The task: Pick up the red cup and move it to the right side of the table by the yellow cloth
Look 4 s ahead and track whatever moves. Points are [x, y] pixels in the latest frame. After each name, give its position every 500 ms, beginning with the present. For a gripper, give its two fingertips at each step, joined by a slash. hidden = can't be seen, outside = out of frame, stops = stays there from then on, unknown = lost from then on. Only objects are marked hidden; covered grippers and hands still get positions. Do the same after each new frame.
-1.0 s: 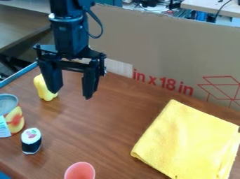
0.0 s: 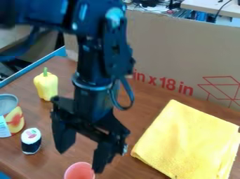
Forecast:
black robot gripper: [62, 153]/[97, 173] [69, 174]/[104, 178] [75, 178]/[110, 178] [83, 178]/[102, 178] outside outside outside outside outside

